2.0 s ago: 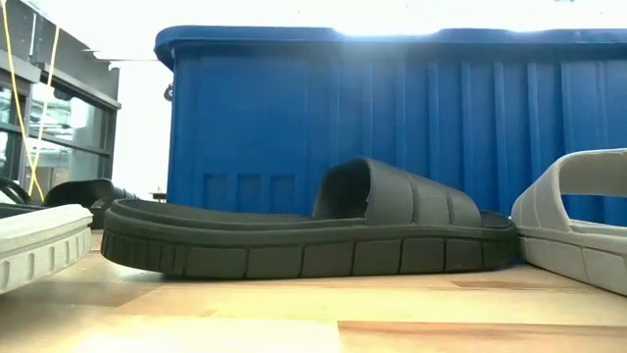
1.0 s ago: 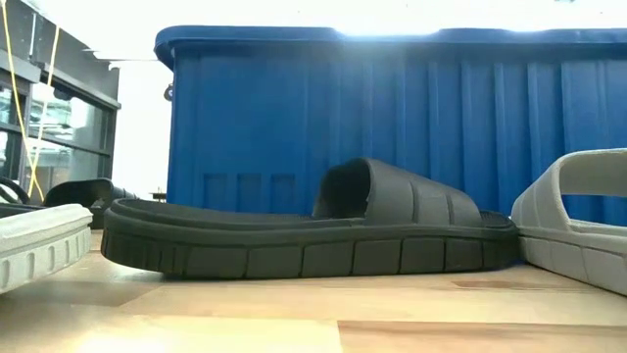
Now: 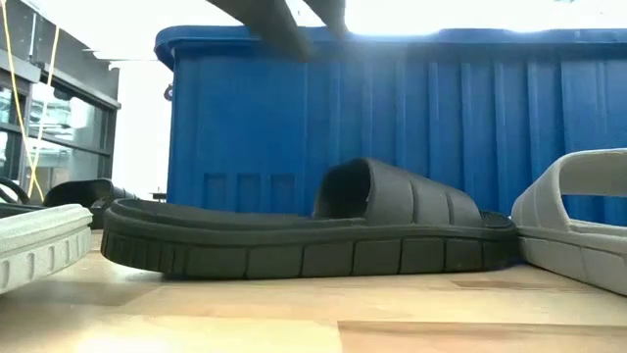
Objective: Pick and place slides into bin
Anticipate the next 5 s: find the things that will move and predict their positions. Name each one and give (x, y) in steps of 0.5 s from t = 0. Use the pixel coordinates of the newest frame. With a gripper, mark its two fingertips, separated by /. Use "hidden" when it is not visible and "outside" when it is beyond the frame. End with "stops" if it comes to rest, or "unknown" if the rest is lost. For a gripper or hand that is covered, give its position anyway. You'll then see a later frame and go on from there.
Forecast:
left gripper: (308, 58)/(344, 36) outside outside outside (267, 89)/(303, 69) (291, 54)/(327, 38) (300, 81)/(342, 46) (325, 125)/(370, 71) (329, 151)/(378, 98) (341, 154)/(390, 103) (353, 160)/(405, 113)

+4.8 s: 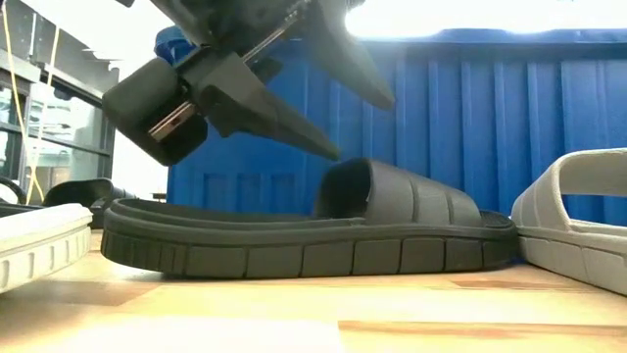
black slide sandal: (311, 227) (317, 231) (322, 229) (339, 108) (394, 24) hidden hidden hidden (334, 3) (345, 2) (346, 2)
left gripper: (337, 156)/(392, 105) (376, 165)/(424, 124) (406, 167)/(425, 148) (427, 66)/(433, 55) outside outside outside outside outside outside outside

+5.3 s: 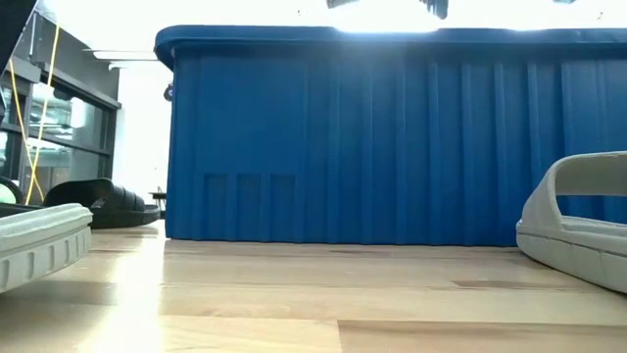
black slide sandal: (347, 2) (349, 3) hidden hidden (397, 2) hidden hidden hidden hidden hidden hidden
right gripper: outside outside outside outside outside outside outside (398, 65)/(395, 59) (407, 74)/(404, 68) (416, 83)/(413, 77) (423, 117)/(420, 111)

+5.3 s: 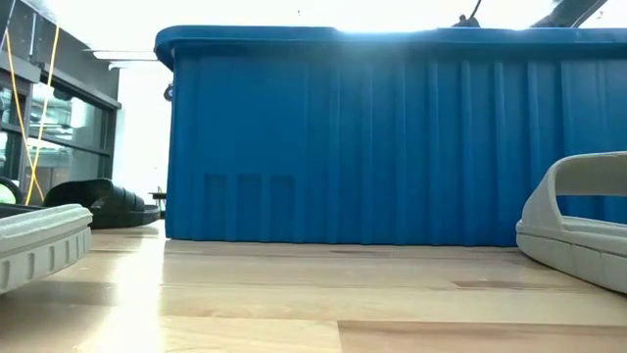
right gripper: (426, 137)/(423, 131) (427, 150)/(424, 144) (427, 162)/(424, 157) (427, 173)/(425, 167) (429, 176)/(426, 170) (431, 180)/(425, 170) (433, 184)/(423, 169) (427, 168)/(416, 150) (420, 141)/(410, 122) (414, 107)/(405, 87) (414, 73)/(411, 52)

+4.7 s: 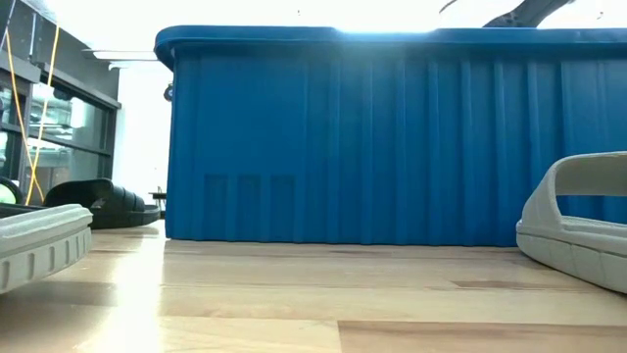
right gripper: (411, 93)/(404, 74) (416, 60)/(416, 38) (419, 33)/(425, 9) outside outside outside outside outside outside outside outside

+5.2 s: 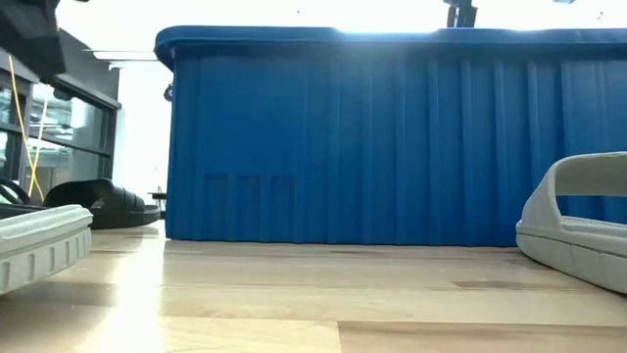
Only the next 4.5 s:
left gripper: (52, 82)/(65, 72) (98, 58)/(109, 47) (144, 34)/(154, 22) outside outside (128, 52)/(132, 49) (100, 77)/(106, 74) (75, 106)/(84, 102) (77, 128)/(85, 124) (79, 150)/(86, 146)

